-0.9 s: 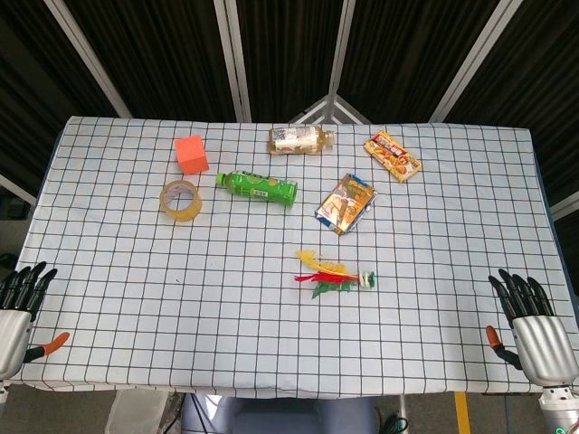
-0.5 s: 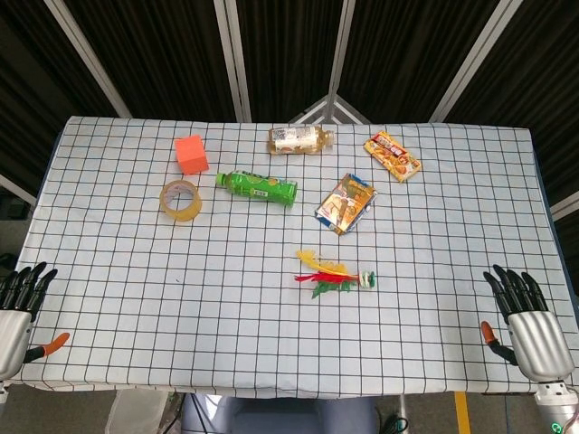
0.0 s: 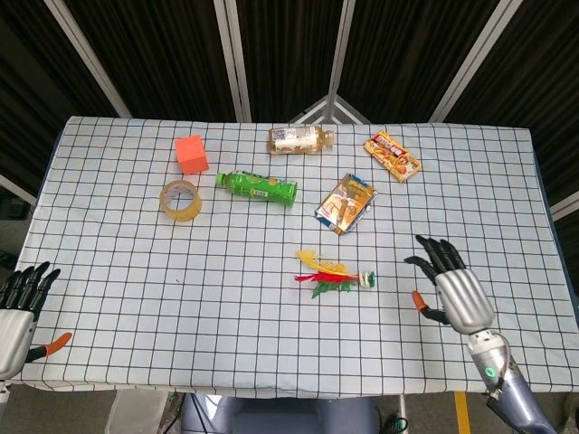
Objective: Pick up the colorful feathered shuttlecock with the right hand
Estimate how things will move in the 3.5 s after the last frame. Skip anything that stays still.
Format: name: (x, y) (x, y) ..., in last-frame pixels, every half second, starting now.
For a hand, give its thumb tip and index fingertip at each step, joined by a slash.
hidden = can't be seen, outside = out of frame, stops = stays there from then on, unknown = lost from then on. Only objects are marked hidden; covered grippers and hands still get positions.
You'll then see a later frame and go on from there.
colorful feathered shuttlecock: (336, 276) (336, 276) (336, 276) (336, 276) (335, 277) (331, 274) (336, 264) (350, 257)
right robot hand: (414, 292)/(404, 260) (336, 295)/(326, 273) (312, 288)/(305, 275) (308, 287)/(304, 277) (305, 286)/(301, 279) (306, 276)/(304, 272) (327, 255)/(326, 252) (358, 240)/(358, 235)

